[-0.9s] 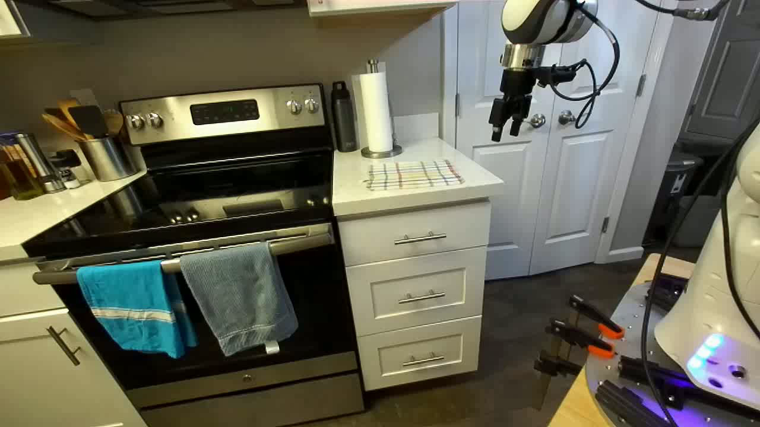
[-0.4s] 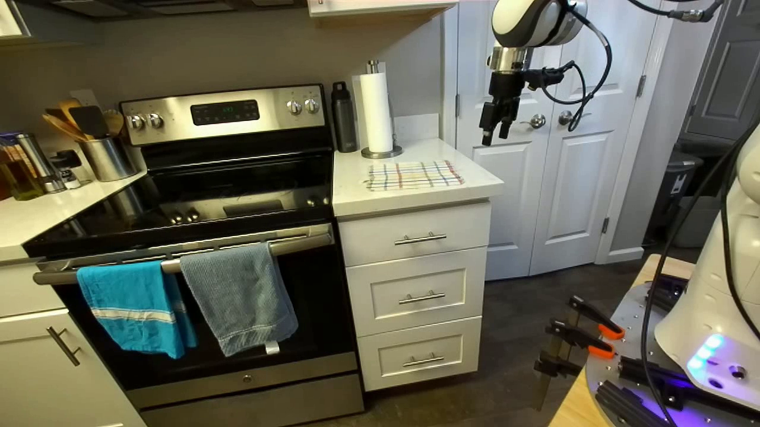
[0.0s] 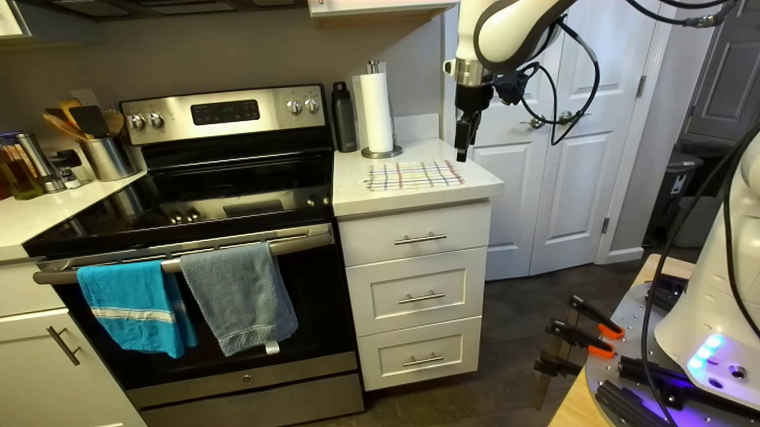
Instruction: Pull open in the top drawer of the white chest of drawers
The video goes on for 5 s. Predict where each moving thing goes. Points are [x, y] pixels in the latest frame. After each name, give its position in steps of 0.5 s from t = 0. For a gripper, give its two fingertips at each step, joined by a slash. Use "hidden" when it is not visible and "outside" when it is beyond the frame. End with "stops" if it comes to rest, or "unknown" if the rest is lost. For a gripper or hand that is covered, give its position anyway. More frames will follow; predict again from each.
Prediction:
gripper: [470, 144]/[461, 160] [455, 172]/[460, 199] [455, 171]/[459, 198] [455, 170]/[460, 198] [434, 160]/[447, 191] [405, 178]/[423, 207] [397, 186]/[416, 213] [396, 187]/[415, 214] [397, 224]/[415, 249] [396, 238]/[414, 262] [396, 239]/[413, 263]

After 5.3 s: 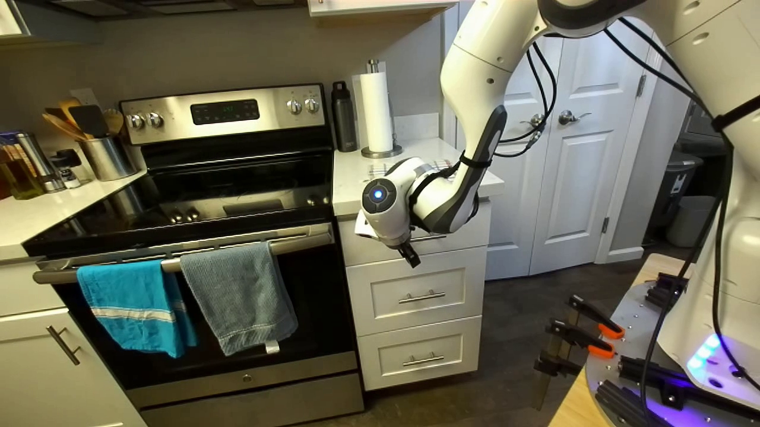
white drawer with metal handle: [416, 232] [416, 232] [416, 232] [418, 237] [422, 244] [426, 251] [430, 258] [434, 265] stops
gripper: [394, 237]/[411, 260] [398, 242]/[412, 266] [398, 243]/[408, 267] [398, 244]/[407, 268] [399, 248]/[410, 271] [406, 268]/[423, 293] [413, 290]/[436, 318] [407, 297]/[436, 323] [392, 296]/[425, 320] [374, 307]/[410, 333] [355, 279]/[389, 307]

